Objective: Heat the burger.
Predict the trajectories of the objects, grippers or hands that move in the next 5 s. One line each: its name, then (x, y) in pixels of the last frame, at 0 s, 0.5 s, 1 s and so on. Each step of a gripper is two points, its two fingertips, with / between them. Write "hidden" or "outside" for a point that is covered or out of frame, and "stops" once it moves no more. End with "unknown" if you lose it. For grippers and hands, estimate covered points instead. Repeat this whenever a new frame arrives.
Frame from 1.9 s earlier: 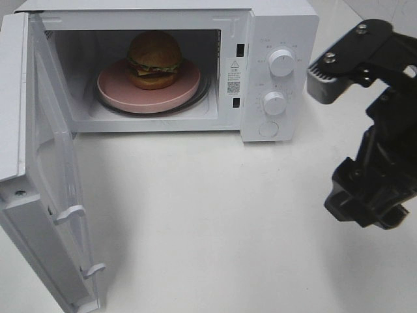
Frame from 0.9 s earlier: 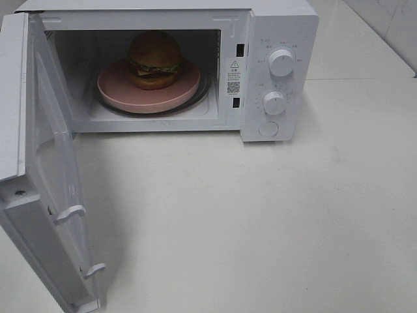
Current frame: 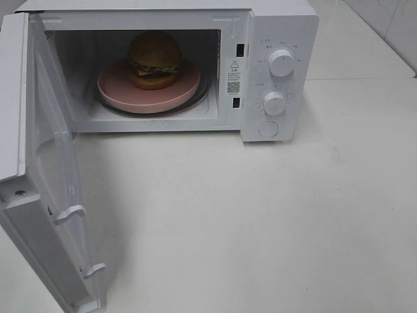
white microwave door: (44, 151) (44, 151) (44, 151) (44, 151) (44, 151) (44, 151) (44, 151) (44, 151) (44, 151) (44, 151) (87, 136)

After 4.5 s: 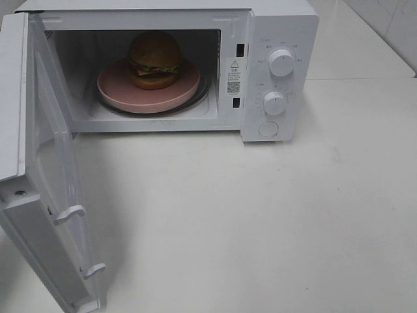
white microwave door: (44, 151) (90, 134) (133, 103) (137, 85) (138, 83) stops
left gripper: outside (53, 99)/(52, 131) (131, 82)/(138, 107) (184, 63)/(200, 84) (213, 49)/(232, 67) (226, 42)/(247, 64) (219, 66)/(252, 86) (212, 142)/(233, 140) outside outside outside

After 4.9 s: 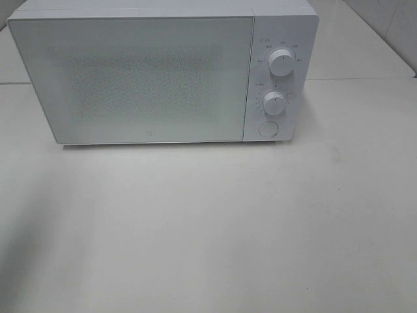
right gripper: outside outside outside outside outside outside outside outside outside (412, 83)/(416, 70) (388, 78)/(395, 67)

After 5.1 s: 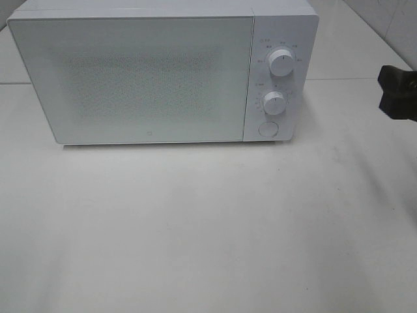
right gripper: (382, 80)/(390, 68) (331, 100)/(354, 106) (289, 126)/(329, 131) (266, 122)/(302, 127) (259, 100)/(296, 104) (257, 96)/(294, 99) (252, 96)/(293, 98) (253, 99)/(291, 101) (263, 101)/(285, 102) (263, 98)/(284, 106) (269, 94)/(279, 112)

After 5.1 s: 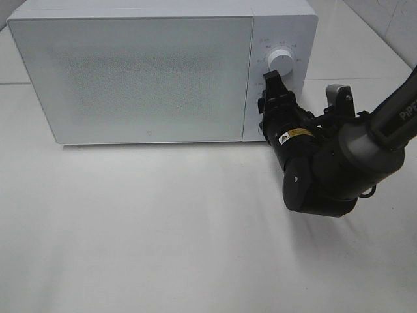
right gripper: (270, 93)/(278, 113) (276, 92)/(271, 113) (276, 92)/(271, 113) (275, 87)/(271, 119) (272, 85)/(273, 122) (259, 93)/(281, 112) (269, 175)/(287, 184) (324, 213)/(365, 220) (370, 215)/(401, 179) outside outside

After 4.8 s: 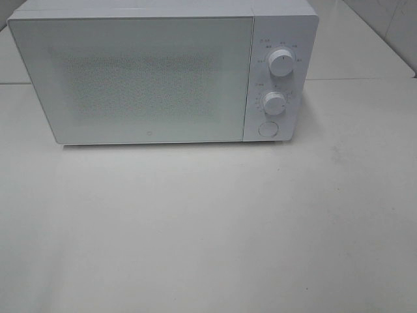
right gripper: outside outside outside outside outside outside (393, 71)/(399, 57) (380, 89)/(400, 83) (338, 106)/(359, 109) (293, 117)/(326, 122) (273, 117)/(302, 123)

